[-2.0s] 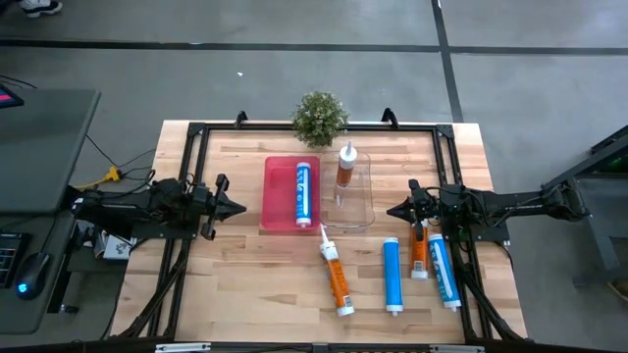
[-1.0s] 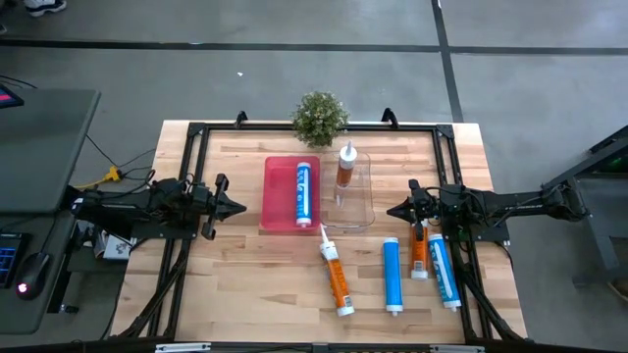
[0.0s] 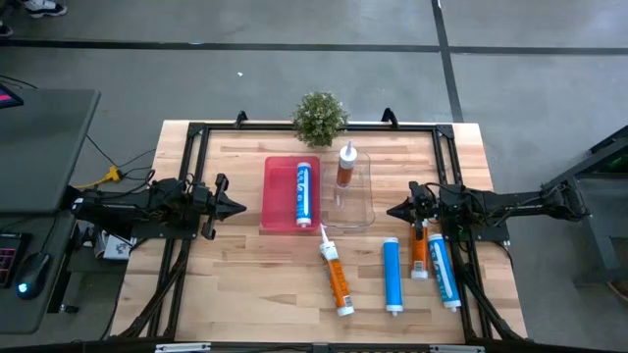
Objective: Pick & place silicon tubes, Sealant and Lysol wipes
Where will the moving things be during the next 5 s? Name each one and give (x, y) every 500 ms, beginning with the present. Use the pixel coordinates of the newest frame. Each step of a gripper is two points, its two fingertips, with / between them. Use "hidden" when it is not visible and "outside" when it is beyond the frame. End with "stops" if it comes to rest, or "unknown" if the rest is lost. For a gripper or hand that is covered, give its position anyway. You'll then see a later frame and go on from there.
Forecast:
orange sealant tube with white nozzle: (336, 275) (336, 275) (336, 275) (336, 275) (336, 275) (336, 275) (336, 275) (336, 275) (336, 275) (336, 278) (337, 287)
robot's right gripper: (386, 212)/(386, 212) (399, 200)/(399, 200) (403, 216)/(403, 216) (388, 246)/(388, 246) (355, 270)/(355, 270) (331, 276)/(342, 272) (324, 267)/(342, 259) (322, 266)/(339, 259) (325, 268)/(338, 262) (326, 274)/(338, 269) (326, 286)/(338, 282)

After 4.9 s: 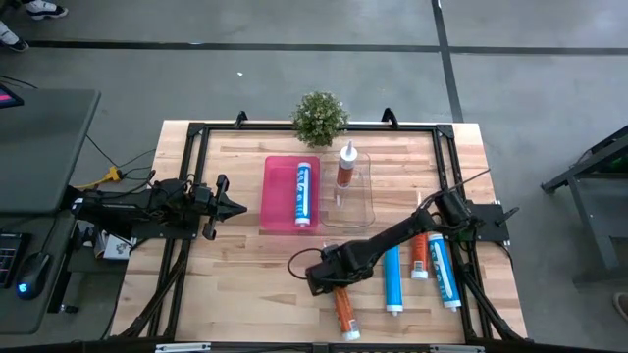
orange sealant tube with white nozzle: (339, 294) (328, 259) (322, 225) (339, 200) (355, 193) (361, 186) (363, 184) (361, 183) (360, 190) stops
robot's right gripper: (328, 288)/(341, 284) (311, 264)/(322, 259) (307, 220)/(319, 212) (333, 184)/(347, 177) (348, 180)/(361, 174) (354, 175)/(367, 171) (358, 173)/(370, 169) (355, 174)/(367, 170) (350, 182)/(364, 176) (348, 188)/(361, 182) (348, 191)/(360, 184)

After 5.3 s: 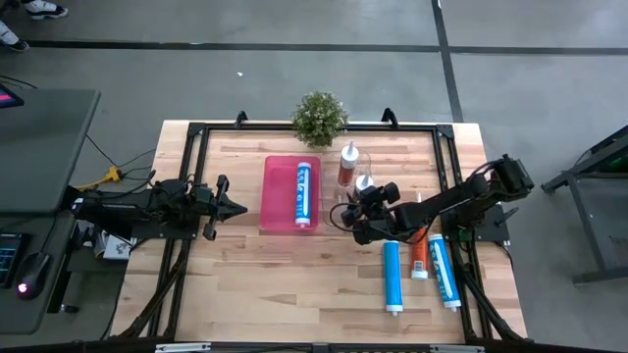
orange sealant tube with white nozzle: (419, 241) (419, 241) (419, 241) (419, 241) (419, 241) (419, 241) (418, 241) (419, 241) (420, 234) (416, 221) (408, 206)
robot's right gripper: (348, 193)/(362, 185) (351, 200)/(368, 187) (379, 238)/(395, 228) (404, 233)/(425, 230) (408, 229)/(429, 227) (408, 232)/(428, 232) (406, 234)/(426, 234) (409, 232)/(423, 231) (410, 228)/(422, 226) (406, 205)/(416, 205) (407, 168)/(418, 164)

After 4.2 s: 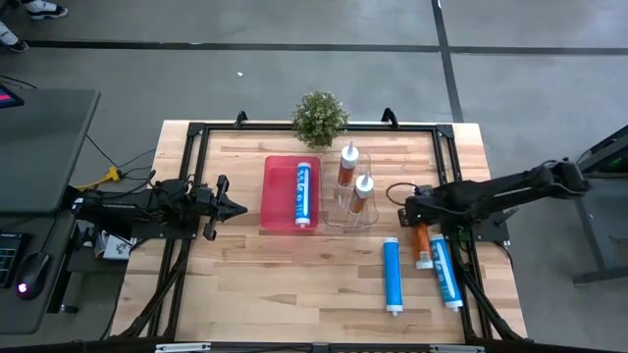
orange sealant tube with white nozzle: (420, 229) (413, 215) (405, 201) (397, 191) (386, 199) (375, 207) (373, 209) (372, 211) (362, 213) (340, 211) (328, 207)
robot's left gripper: (246, 211)/(246, 211) (246, 211)/(246, 211) (246, 211)/(246, 211) (246, 211)/(246, 211) (246, 211)/(246, 211) (246, 211)/(246, 211) (246, 213)/(246, 213) (247, 198)/(247, 198) (246, 187)/(244, 196) (257, 180)/(254, 192) (306, 191)/(302, 206)
robot's right gripper: (409, 220)/(421, 218) (407, 191)/(418, 189) (405, 162)/(417, 156) (382, 190)/(393, 180) (367, 200)/(377, 189) (363, 202)/(372, 191) (363, 203)/(372, 192) (361, 205)/(370, 194) (354, 209)/(362, 197) (327, 210)/(334, 198) (315, 205)/(322, 192)

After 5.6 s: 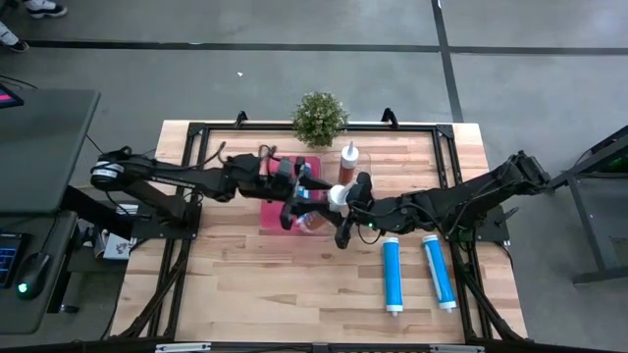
orange sealant tube with white nozzle: (325, 210) (325, 211) (326, 213) (326, 211) (328, 213) (330, 215) (333, 215) (336, 216) (336, 216) (333, 221) (334, 215)
robot's left gripper: (333, 189)/(331, 205) (337, 191)/(335, 207) (338, 199)/(334, 215) (340, 192)/(336, 215) (349, 204)/(344, 221) (348, 206)/(345, 219) (348, 207)/(344, 220) (348, 202)/(345, 215) (348, 201)/(346, 214) (335, 198)/(332, 212) (333, 189)/(331, 204)
robot's right gripper: (316, 207)/(322, 194) (317, 211)/(323, 198) (315, 212)/(320, 198) (315, 208)/(321, 194) (316, 210)/(321, 196) (317, 211)/(323, 198) (320, 214)/(326, 201) (321, 214)/(329, 198) (325, 220)/(332, 205) (329, 239)/(333, 224) (343, 251)/(348, 235)

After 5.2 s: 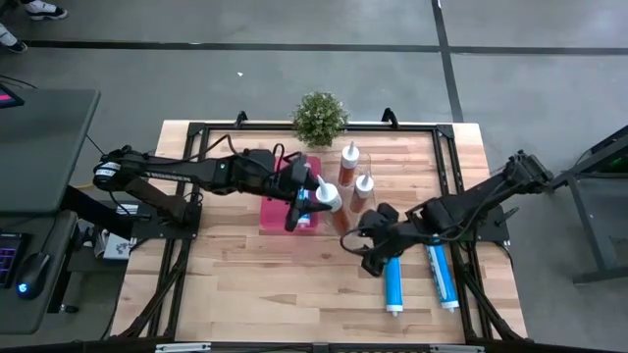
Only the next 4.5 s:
orange sealant tube with white nozzle: (335, 210) (334, 197) (333, 187) stops
robot's left gripper: (332, 189)/(331, 203) (336, 179)/(337, 193) (335, 172)/(337, 184) (337, 175)/(338, 187) (340, 175)/(341, 187) (339, 167)/(342, 185) (336, 168)/(339, 189) (310, 168)/(313, 189) (278, 169)/(280, 190) (256, 180)/(257, 197)
robot's right gripper: (352, 252)/(358, 237) (370, 264)/(378, 251) (376, 265)/(385, 252) (376, 264)/(385, 251) (376, 264)/(385, 252) (376, 265)/(385, 252) (378, 267)/(387, 254) (382, 263)/(392, 251) (391, 254)/(402, 244) (398, 256)/(412, 249)

